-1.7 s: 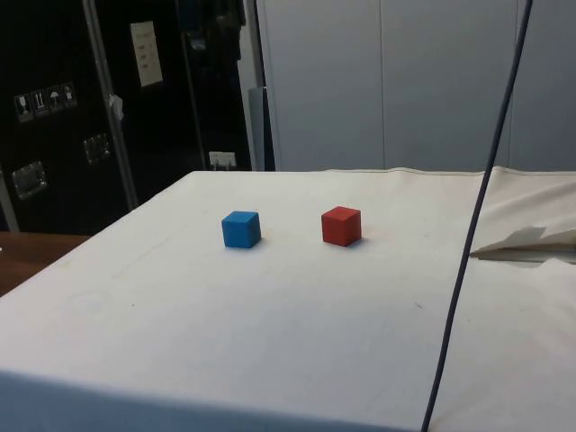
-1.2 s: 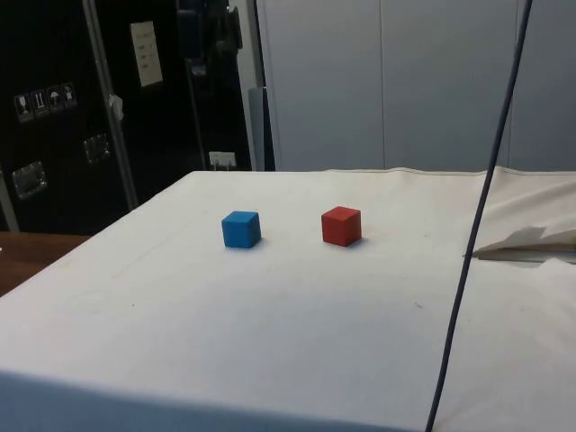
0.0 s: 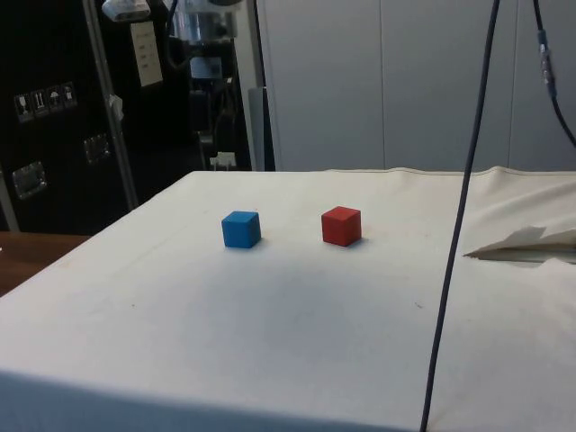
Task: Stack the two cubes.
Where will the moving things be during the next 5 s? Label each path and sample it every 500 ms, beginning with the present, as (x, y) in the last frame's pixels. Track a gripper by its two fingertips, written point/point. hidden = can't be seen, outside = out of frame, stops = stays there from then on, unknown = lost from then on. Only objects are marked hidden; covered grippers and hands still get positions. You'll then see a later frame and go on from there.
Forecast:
blue cube: (241, 229) (241, 229) (241, 229) (241, 229) (241, 229) (241, 229) (241, 229) (241, 229) (241, 230) (236, 222) (231, 210)
black robot gripper: (209, 156)/(229, 139) (215, 158)/(236, 142) (220, 167)/(241, 151) (221, 186)/(243, 168) (222, 199)/(244, 181) (222, 211)/(244, 192) (219, 223)/(241, 205) (223, 237)/(245, 217) (229, 248)/(248, 227) (228, 237)/(243, 220) (227, 223)/(239, 210)

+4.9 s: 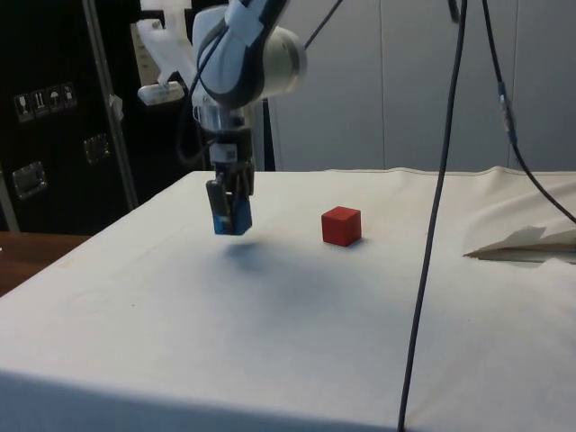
blue cube: (232, 216) (229, 187) (239, 167) (259, 164) (279, 162) (298, 162) (316, 168) (327, 174) (337, 180) (333, 193) (335, 197)
black robot gripper: (228, 229)/(239, 215) (224, 200)/(236, 188) (234, 182)/(245, 170) (254, 178)/(264, 167) (274, 177)/(284, 166) (295, 176)/(303, 166) (315, 182)/(321, 171) (326, 188)/(331, 177) (336, 194)/(339, 183) (331, 207)/(337, 193) (334, 212)/(339, 198)

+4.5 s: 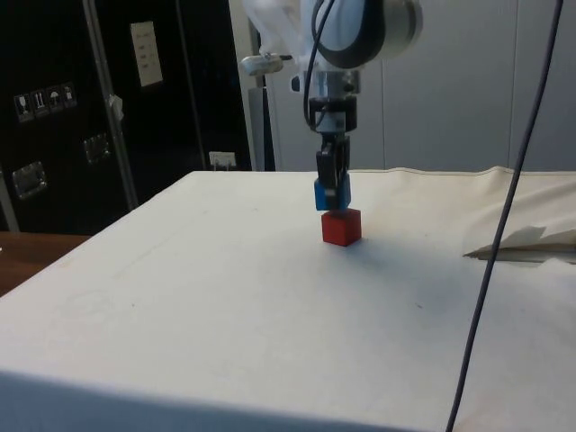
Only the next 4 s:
black robot gripper: (331, 207)/(337, 193) (334, 212)/(339, 198) (337, 214)/(341, 201) (335, 214)/(342, 197) (328, 207)/(338, 189) (309, 191)/(321, 175) (282, 175)/(297, 163) (256, 159)/(273, 149) (236, 147)/(254, 138)

